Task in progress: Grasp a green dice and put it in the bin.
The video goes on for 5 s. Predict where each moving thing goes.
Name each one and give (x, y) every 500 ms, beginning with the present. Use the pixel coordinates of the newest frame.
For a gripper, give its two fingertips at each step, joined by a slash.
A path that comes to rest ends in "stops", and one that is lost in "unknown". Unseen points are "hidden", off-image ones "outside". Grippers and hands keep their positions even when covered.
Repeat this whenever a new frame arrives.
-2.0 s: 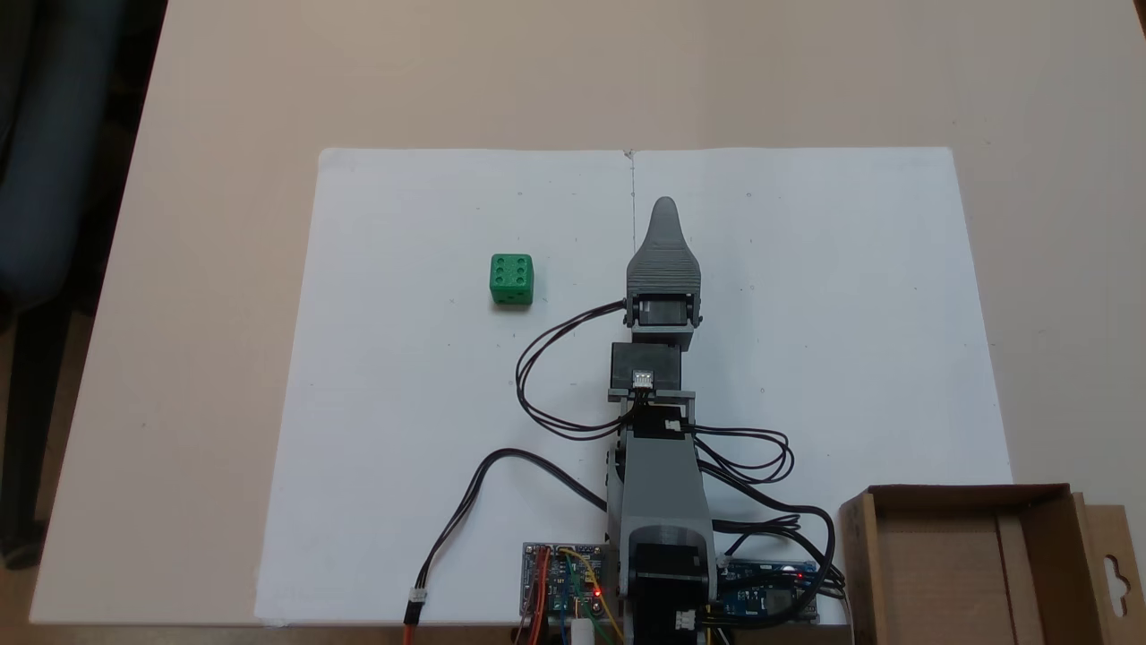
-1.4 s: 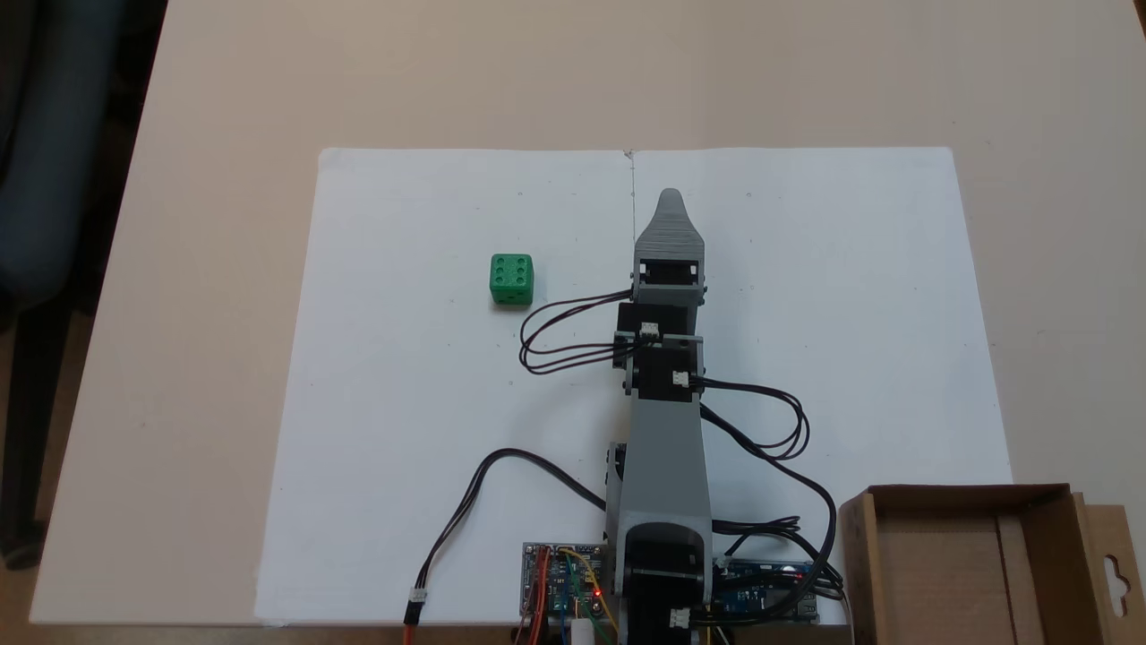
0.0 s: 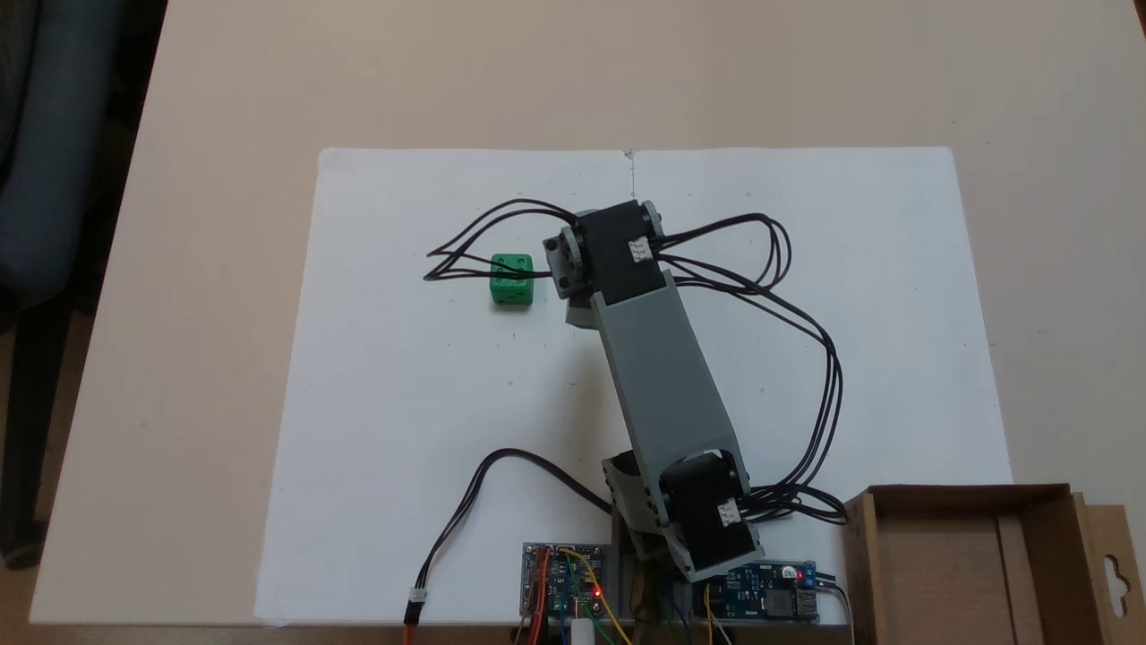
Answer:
gripper: (581, 172)/(572, 244) (552, 149)/(540, 221) (531, 158)/(522, 225) (510, 157)/(501, 222) (496, 161)/(487, 225) (478, 170)/(473, 235) (471, 177)/(466, 241) (484, 180)/(477, 242) (478, 186)/(471, 246) (474, 199)/(469, 258) (481, 205)/(475, 262)

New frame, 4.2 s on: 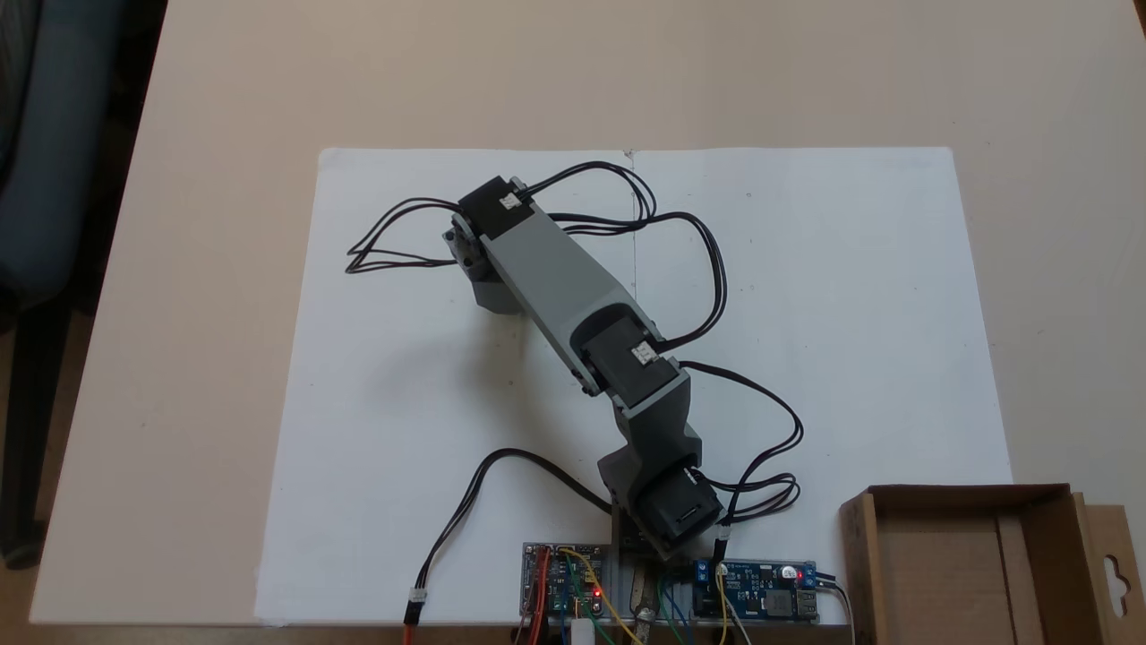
gripper: (476, 192)/(471, 252) (474, 201)/(469, 259) (482, 206)/(476, 263) (483, 210)/(477, 266) (484, 219)/(478, 271) (484, 224)/(479, 272) (488, 222)/(482, 270) (488, 240)/(484, 269) (568, 169)/(560, 199) (742, 113)/(726, 144) (994, 234)/(957, 256)

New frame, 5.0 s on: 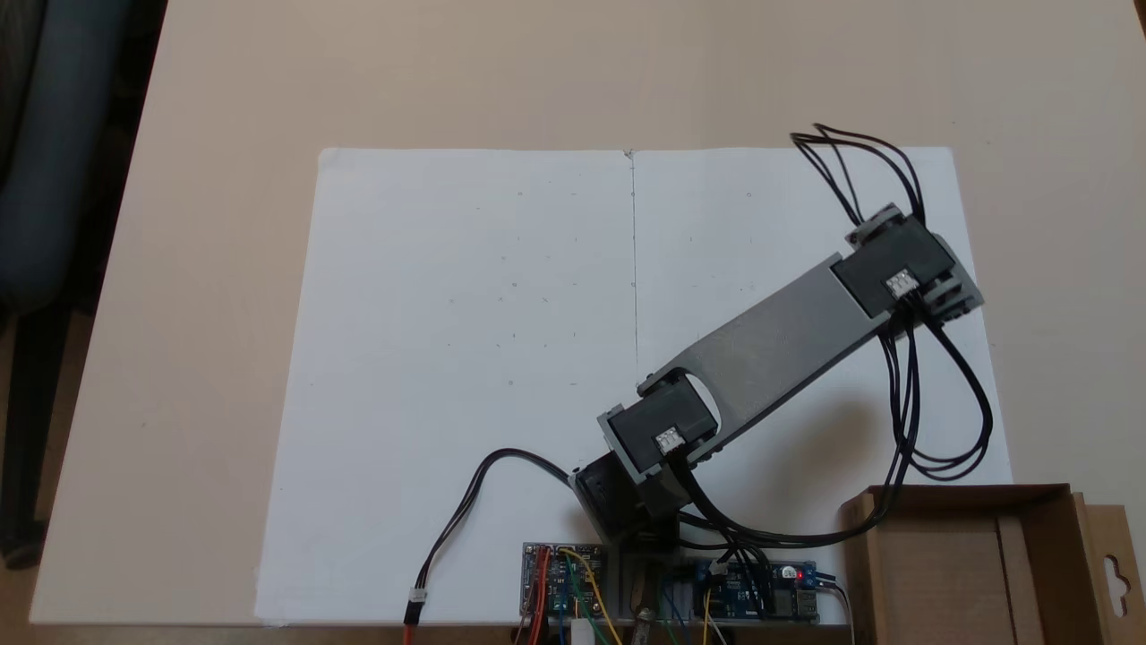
gripper: (994, 234)/(957, 256) (1099, 412)/(1053, 424) (1100, 546)/(1051, 546) (1138, 548)/(1040, 546) outside/(1101, 374) (904, 12)/(856, 84) (726, 45)/(705, 111) (669, 79)/(656, 130) (668, 134)/(654, 164) (667, 208)/(655, 222) (674, 228)/(664, 218)

